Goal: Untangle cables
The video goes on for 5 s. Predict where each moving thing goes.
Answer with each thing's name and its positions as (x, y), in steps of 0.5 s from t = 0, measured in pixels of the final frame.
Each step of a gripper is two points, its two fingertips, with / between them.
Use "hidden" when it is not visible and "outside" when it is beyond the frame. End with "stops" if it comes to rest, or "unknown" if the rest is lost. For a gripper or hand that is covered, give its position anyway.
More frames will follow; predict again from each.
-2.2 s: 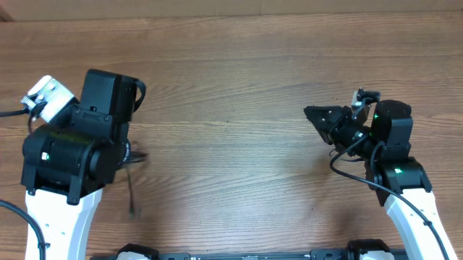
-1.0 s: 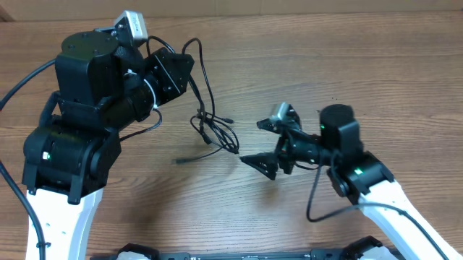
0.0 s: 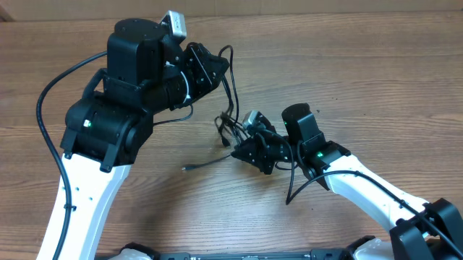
thin black cable: (227, 143) (223, 138) (245, 119) (281, 120) (313, 121) (313, 118) (321, 116) (318, 117) (307, 121) (307, 121) (286, 119)
black cable with silver plug: (230, 108) (216, 113) (221, 103) (253, 94) (264, 103) (264, 103) (273, 108) (274, 118) (264, 123) (263, 123) (245, 121)
black cable with black USB plug: (227, 107) (213, 116) (216, 116) (245, 112) (260, 121) (260, 121) (262, 132) (263, 135) (250, 137) (250, 137) (232, 133)
robot's left gripper: (226, 63)/(226, 63) (195, 92)/(195, 91) (165, 113)/(165, 113) (160, 123)/(160, 122) (132, 131)/(132, 131) (126, 131)/(127, 130) (165, 105)/(205, 99) (245, 80)/(281, 103) (274, 92)/(297, 123) (291, 107)/(291, 107) (264, 92)/(265, 92)
robot's right gripper: (234, 152)/(235, 150) (226, 142)/(226, 142) (248, 128)/(248, 128) (297, 97)/(297, 97) (336, 85)/(336, 85) (343, 83)/(343, 83) (340, 88)/(340, 88) (331, 90)/(331, 90) (311, 96)/(311, 96) stops

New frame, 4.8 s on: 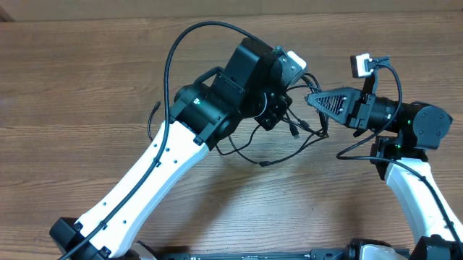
thin black cable: (305, 121) (258, 116) (266, 115) (264, 113) (261, 112) (264, 121) (260, 121) (260, 119) (213, 127) (207, 129) (229, 128)
black cable with silver plug: (262, 123) (221, 119) (231, 119) (228, 119) (228, 119) (231, 124) (231, 126) (231, 123) (180, 141) (169, 153) (186, 161)
black cable with black USB plug: (250, 137) (206, 126) (213, 129) (213, 130) (213, 130) (217, 131) (217, 134) (221, 137) (182, 135) (172, 134) (182, 136)
robot's left gripper: (283, 96)/(283, 96) (224, 85)/(224, 85) (240, 88)/(240, 88) (233, 89)/(234, 89) (222, 83)/(223, 83) (233, 99)/(234, 99) (221, 101)/(221, 101) (180, 110)/(181, 110) (150, 120)/(150, 120) (184, 103)/(184, 102) (223, 114)/(223, 114)
robot's right gripper: (309, 97)/(309, 97) (309, 97)/(309, 97) (307, 105)/(305, 100) (310, 84)/(324, 85) (294, 110)/(319, 89) (267, 122)/(289, 101) (278, 114)/(279, 113) (296, 114)/(296, 113) (332, 95)/(332, 95) (271, 123)/(301, 97) (252, 139)/(267, 103)

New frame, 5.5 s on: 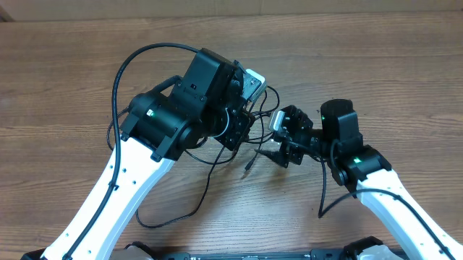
thin black cable: (252, 126) (253, 126) (253, 130) (258, 138) (266, 144) (262, 136) (262, 130) (258, 125) (258, 118) (264, 110) (291, 94)
black cable with silver plug: (203, 170) (204, 170) (204, 171) (207, 174) (213, 177) (213, 170) (215, 162) (224, 155) (232, 145) (241, 138) (267, 129)
black cable with black USB plug: (192, 137) (192, 137) (191, 138) (192, 141) (195, 144) (199, 144) (203, 143) (205, 144) (204, 142) (205, 139) (226, 135)
robot's left gripper: (248, 123)/(248, 123) (247, 122)/(247, 122) (243, 126)/(243, 126) (260, 138)/(260, 138) (265, 138)/(265, 139) (229, 107)/(230, 107) (184, 98)/(184, 98) (184, 102)/(184, 102) (200, 109)/(200, 109) (212, 115)/(212, 115) (187, 121)/(195, 119)
robot's right gripper: (258, 148)/(268, 116) (258, 149)/(265, 126) (256, 139)/(268, 105) (260, 136)/(273, 105) (264, 130)/(264, 130) (264, 132)/(264, 132) (266, 127)/(266, 127) (275, 115)/(275, 114) (278, 104)/(279, 104) (296, 84)/(296, 84) (333, 61)/(333, 61)

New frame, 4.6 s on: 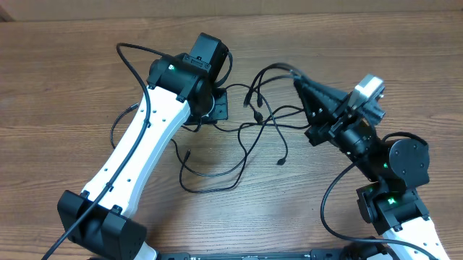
thin black cable: (266, 108) (297, 90) (298, 97) (266, 94) (336, 101) (340, 103) (343, 105) (346, 107) (346, 107) (341, 104) (322, 90)
black cable with silver plug: (242, 137) (273, 126) (275, 126) (251, 123) (297, 116) (300, 114) (304, 113) (307, 112) (307, 112) (300, 112) (282, 114)
black cable with black USB plug: (206, 139) (231, 134) (235, 136) (218, 134) (264, 134) (268, 134) (272, 134) (275, 134) (275, 134) (271, 133) (249, 131)
robot's left gripper: (211, 117)/(211, 117) (186, 121)/(196, 119) (171, 125)/(209, 115) (172, 121)/(211, 110) stops
robot's right gripper: (302, 78)/(303, 78) (335, 60)/(335, 60) (332, 64)/(332, 64) (292, 51)/(292, 51) (364, 57)/(393, 68) (339, 79)/(368, 87) (320, 104)/(349, 104) (305, 113)/(328, 110) (305, 123)/(323, 114) (314, 118)/(314, 118) (301, 110)/(301, 110)

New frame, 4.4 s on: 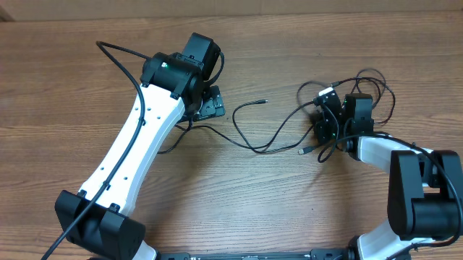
thin black cable: (344, 107) (326, 93) (307, 79) (297, 73) (288, 106) (279, 147) (279, 150) (279, 150) (279, 150) (277, 151) (275, 166)
black cable with silver plug: (304, 112) (286, 114) (268, 116) (262, 122) (265, 121) (271, 119) stops
black cable with black USB plug: (275, 134) (253, 132) (231, 130) (219, 130) stops
robot's right gripper: (313, 119)/(315, 118) (302, 119)/(302, 119) (288, 62)/(288, 62) outside outside (281, 65)/(313, 49) (259, 130)/(284, 122) (233, 180)/(256, 166) (234, 182)/(257, 169) (238, 186)/(250, 176) (247, 189)/(247, 189)

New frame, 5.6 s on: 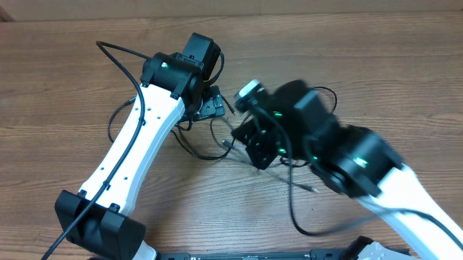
thin black cable: (264, 159) (277, 156) (290, 152) (305, 162) (344, 126) (365, 72) (360, 68) (342, 39) (371, 53) (396, 66) (409, 83)
black cable with black USB plug: (213, 141) (213, 145) (213, 149) stops
robot's right gripper: (237, 130)/(237, 130) (275, 79)/(275, 79) (301, 85)/(301, 85) (330, 115)/(330, 115) (379, 93)/(379, 93) (421, 23)/(421, 23) outside outside (439, 6)/(439, 6) outside outside

